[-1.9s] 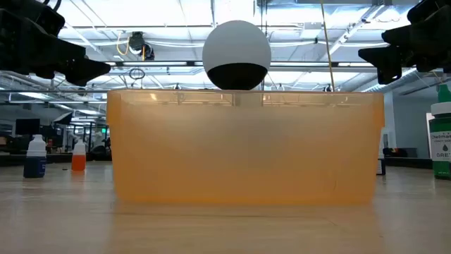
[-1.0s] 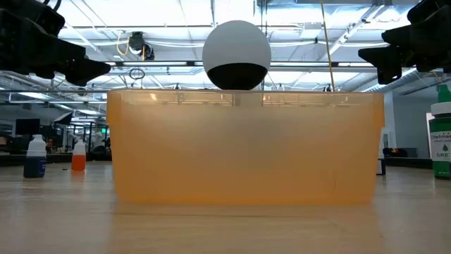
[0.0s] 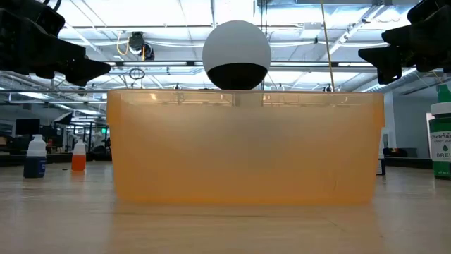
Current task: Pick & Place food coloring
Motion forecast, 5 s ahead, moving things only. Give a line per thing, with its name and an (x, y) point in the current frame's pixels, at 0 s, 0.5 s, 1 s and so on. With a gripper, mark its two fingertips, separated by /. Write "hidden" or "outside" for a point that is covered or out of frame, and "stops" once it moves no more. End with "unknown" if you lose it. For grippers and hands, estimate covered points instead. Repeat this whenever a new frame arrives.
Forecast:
robot's right gripper: (379, 43)/(360, 56) (379, 43)/(360, 56) (374, 24)/(358, 44) (360, 40)/(352, 57) outside outside outside outside outside outside outside

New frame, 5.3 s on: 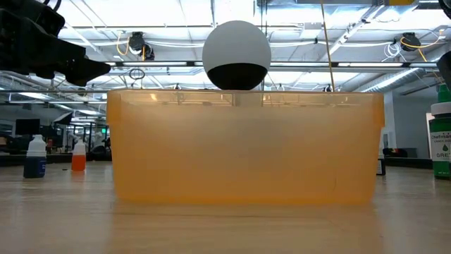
robot's right gripper: outside outside/(433, 10) (244, 4)/(243, 10) (295, 176)/(291, 173) (302, 189)/(297, 185) (308, 187)/(298, 181) (301, 137)/(289, 136) (390, 59)/(376, 68) outside outside/(446, 128) outside/(448, 155)

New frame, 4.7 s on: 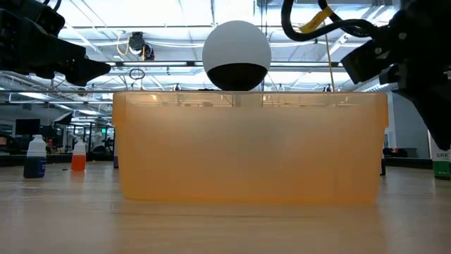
robot's right gripper: outside/(443, 139) outside/(450, 166) outside/(448, 171) outside/(445, 173) outside/(450, 175) (392, 68)/(386, 72) outside (255, 95)/(254, 95) (273, 162)/(271, 161) (274, 173)/(272, 171) (277, 172)/(273, 168)

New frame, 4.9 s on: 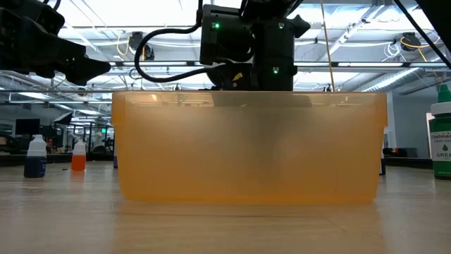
robot's right gripper: (274, 174)/(270, 170) (273, 124)/(271, 125) (305, 73)/(303, 80) (376, 124)/(366, 123) (365, 133)/(355, 131) (365, 144)/(354, 141) (370, 176)/(359, 170) (367, 178)/(358, 173) (364, 176)/(361, 174) (350, 157)/(347, 156) (300, 74)/(298, 77)

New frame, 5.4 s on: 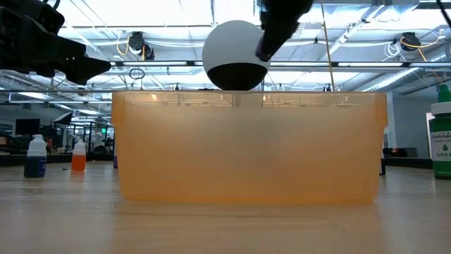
robot's right gripper: (265, 56)/(264, 58) (269, 139)/(267, 138) (280, 172)/(278, 171) (278, 174)/(275, 170) (276, 151)/(272, 149) (339, 78)/(336, 81) (375, 110)/(375, 110) (374, 135)/(374, 135) (372, 156)/(370, 154) (371, 158)/(370, 155) (375, 166)/(374, 162)

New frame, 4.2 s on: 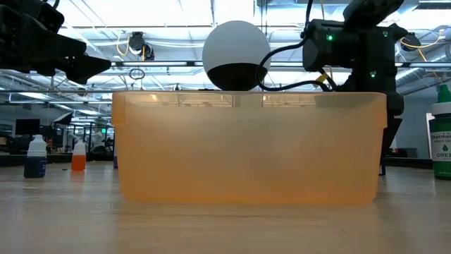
black food coloring bottle: (378, 157) (378, 157) (378, 157) (378, 157) (378, 157) (378, 157) (378, 157) (377, 152) (340, 115) (279, 57) hidden
robot's right gripper: (371, 158)/(370, 155) (373, 161)/(372, 157) (373, 166)/(372, 163) (372, 166)/(372, 163) (371, 166)/(371, 163) (368, 166)/(369, 163) (367, 166)/(368, 163) (368, 165)/(368, 164) (336, 117)/(335, 119) (268, 46)/(268, 49) (261, 131)/(260, 130)

